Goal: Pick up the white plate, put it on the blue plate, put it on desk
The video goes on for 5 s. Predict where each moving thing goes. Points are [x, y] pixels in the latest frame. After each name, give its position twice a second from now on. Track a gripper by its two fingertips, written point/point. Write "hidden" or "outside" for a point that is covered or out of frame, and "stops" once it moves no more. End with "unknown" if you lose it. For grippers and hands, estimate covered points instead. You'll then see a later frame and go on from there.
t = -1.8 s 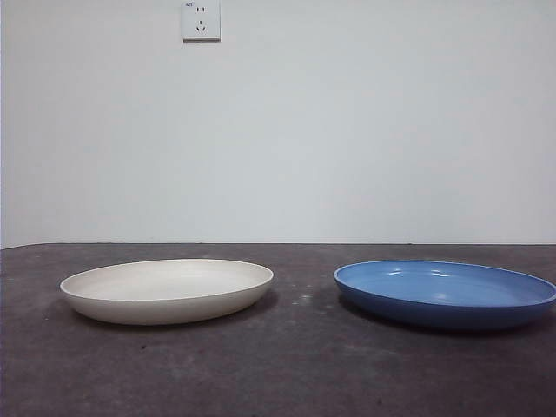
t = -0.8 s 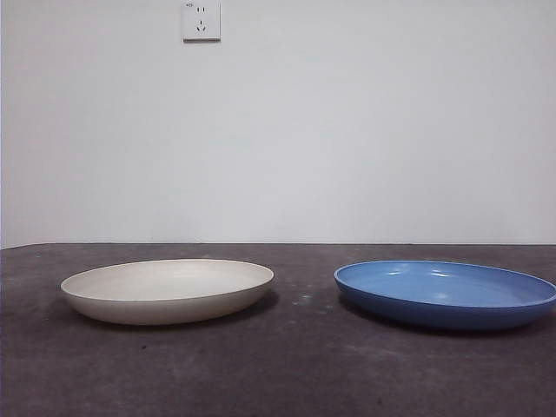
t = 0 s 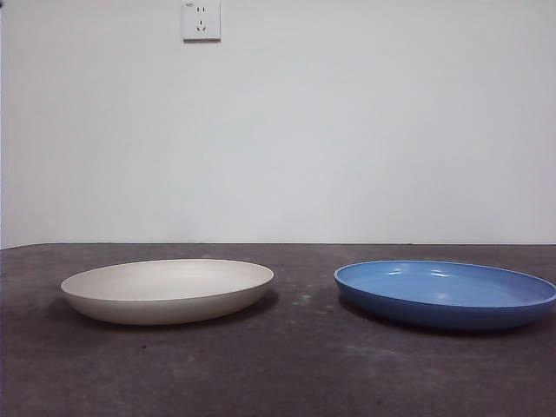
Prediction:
white plate: [167, 290] [167, 290] [167, 290] [167, 290] [167, 290] [168, 290] [176, 282] [203, 223] [276, 134] [381, 150] [438, 215]
left gripper: outside outside [12, 147]/[77, 105] [36, 222]/[100, 192] [58, 283]/[116, 263] [73, 291]/[106, 281] [91, 274]/[97, 275] [119, 213]/[125, 214] [187, 130]/[194, 130] [283, 153]/[289, 151] [334, 211]/[339, 209]

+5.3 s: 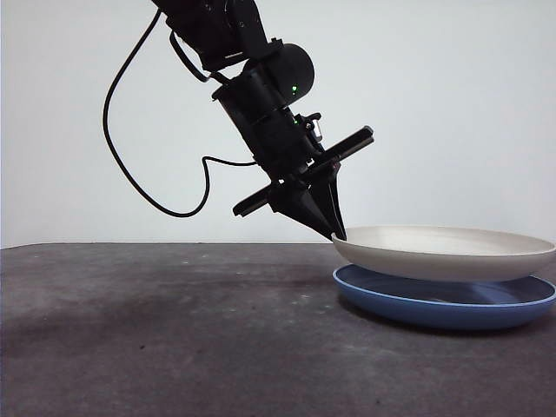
white plate: [445, 253] [444, 278] [443, 280] [443, 280] [443, 280] [443, 280] [443, 280] [443, 280] [443, 280] [443, 280] [440, 277]
left gripper: [340, 242]/[345, 240] [336, 265]/[348, 260] [306, 231]/[345, 214] [196, 64]/[232, 47] outside outside outside outside outside outside outside
right gripper: outside outside outside outside outside outside outside [523, 225]/[554, 245] [514, 278]/[554, 296] [523, 290]/[553, 300] [526, 284]/[537, 288]

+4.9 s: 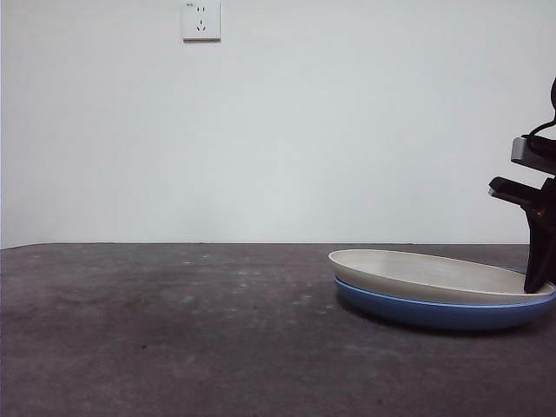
white plate: [440, 279] [435, 267] [387, 203] [329, 199] [305, 257] [303, 273] stops
blue plate: [446, 295] [442, 280] [392, 216] [333, 212] [311, 270] [308, 286] stops
right gripper: [528, 292]/[539, 296] [519, 253]/[528, 258] [469, 198]/[477, 202] [409, 200]/[416, 204] [389, 255]/[396, 258] [386, 275]/[396, 279] [375, 271]/[402, 278] [374, 215]/[407, 229] [412, 105]/[446, 124] [502, 46]/[539, 76] outside

